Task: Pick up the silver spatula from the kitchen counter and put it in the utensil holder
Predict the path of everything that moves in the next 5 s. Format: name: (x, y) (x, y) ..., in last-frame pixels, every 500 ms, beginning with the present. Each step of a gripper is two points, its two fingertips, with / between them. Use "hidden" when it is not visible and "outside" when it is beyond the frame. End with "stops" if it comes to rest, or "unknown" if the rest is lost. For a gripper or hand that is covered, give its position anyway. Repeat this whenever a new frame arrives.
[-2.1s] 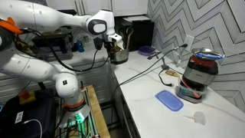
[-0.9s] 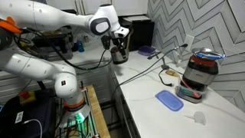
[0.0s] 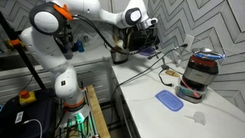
gripper: (157, 49)/(148, 50) (158, 48)/(148, 49) (159, 45)/(149, 48) (165, 47)/(156, 50) (166, 46)/(156, 50) (165, 47)/(156, 50) (165, 54)/(156, 56) (166, 59)/(157, 61) (164, 61)/(156, 63) (165, 63)/(157, 65) (161, 64)/(153, 64)

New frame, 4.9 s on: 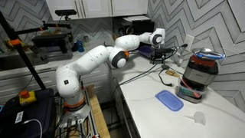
gripper: (162, 64)/(154, 65) (161, 62)/(153, 62) (166, 62)/(157, 64) (166, 61)/(157, 64) (167, 62)/(159, 65) (167, 61)/(160, 64) (168, 61)/(161, 65) (167, 64)/(160, 67) (162, 62)/(154, 64) (163, 58)/(156, 61) (163, 54)/(157, 57)

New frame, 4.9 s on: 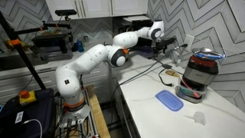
silver spatula: (162, 63) (162, 63) (162, 63) (161, 64) (161, 64) (160, 65) (160, 65) (160, 65) (160, 65) (160, 64) (158, 55)
gripper: (164, 54)/(157, 57) (163, 55)/(156, 58) (162, 63)/(156, 64) (164, 63)/(158, 65) (162, 64)/(157, 66) (162, 63)/(157, 65) (163, 62)/(158, 65) (161, 63)/(158, 66) (159, 64)/(158, 65) (159, 64)/(159, 65) (157, 54)/(156, 55)

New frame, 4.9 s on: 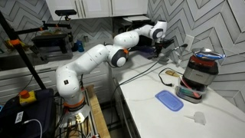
silver spatula: (158, 59) (157, 46) (157, 34) (160, 34) (163, 33) (160, 30) (158, 31) (143, 20) (137, 17) stops
dark metal tongs: (154, 56) (159, 54) (162, 58) stops
gripper: (157, 57)/(157, 58) (159, 46)/(158, 47) (159, 34)/(157, 35) (160, 34)/(159, 35) (166, 32)/(165, 33) (163, 30)/(161, 30) (160, 32)/(158, 33) (146, 20)/(144, 20) (138, 16)/(136, 17) stops

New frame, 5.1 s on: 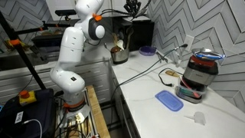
silver spatula: (135, 16) (131, 18) (123, 25) (120, 28) (119, 35) (119, 36) (120, 34) (121, 34) (122, 35) stops
gripper: (137, 18)/(135, 18) (133, 18)/(132, 19) (126, 26)/(124, 26) (121, 29)/(120, 29) (120, 37)/(118, 36) (118, 34)/(117, 34) (119, 31)/(117, 31) (124, 36)/(122, 36) (124, 36)/(122, 36) (124, 36)/(122, 35) (125, 33)/(123, 33)

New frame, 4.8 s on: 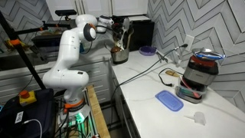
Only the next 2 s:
silver spatula: (124, 33) (122, 38) (121, 43) stops
gripper: (124, 34)/(123, 33) (127, 32)/(122, 31) (129, 28)/(121, 27) (130, 19)/(120, 19) (126, 11)/(115, 15)

